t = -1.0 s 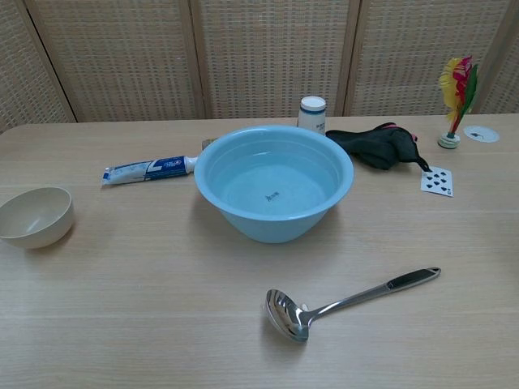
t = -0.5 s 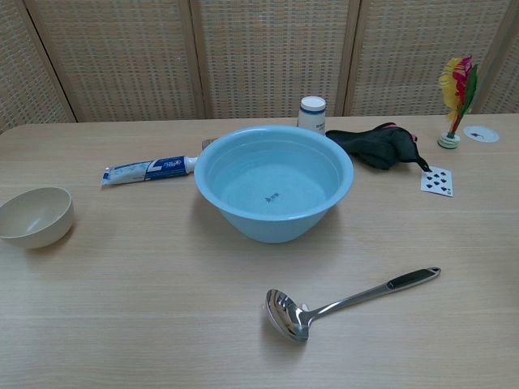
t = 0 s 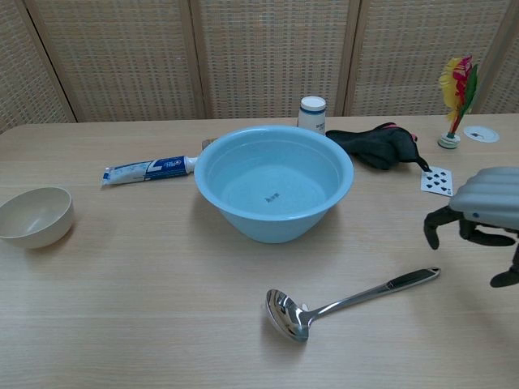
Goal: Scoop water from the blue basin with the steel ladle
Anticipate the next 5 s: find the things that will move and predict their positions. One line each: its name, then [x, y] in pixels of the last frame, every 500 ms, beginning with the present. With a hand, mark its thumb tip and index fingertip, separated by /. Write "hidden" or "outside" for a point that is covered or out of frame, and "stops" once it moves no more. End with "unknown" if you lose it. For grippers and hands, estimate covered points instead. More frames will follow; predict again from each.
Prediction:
steel ladle: [341, 303] [341, 303] [341, 303] [341, 303] [348, 321] [365, 316] [388, 281] [400, 236] [363, 155] [328, 122] [315, 135]
right robot hand: [492, 283]/[435, 247] [433, 297]/[394, 271] [413, 295]/[388, 277] [399, 292]/[388, 284] [396, 290]/[387, 284] [416, 280]/[403, 272] [451, 254]/[436, 244] [468, 211]/[453, 201] [434, 130]/[422, 122] [381, 103]/[368, 98] [362, 106]/[351, 99]

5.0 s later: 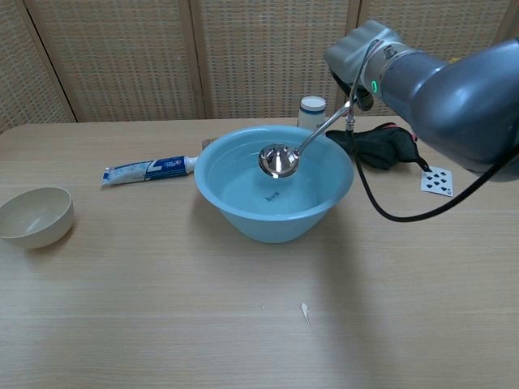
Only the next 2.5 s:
steel ladle: [315, 135] [315, 145] [320, 157] [329, 157] [342, 140] [347, 132]
right robot hand: [362, 106]/[351, 99] [346, 116]/[336, 112] [349, 132]/[338, 128] [366, 127]/[356, 122] [386, 110]/[376, 106] [393, 100]/[384, 97]

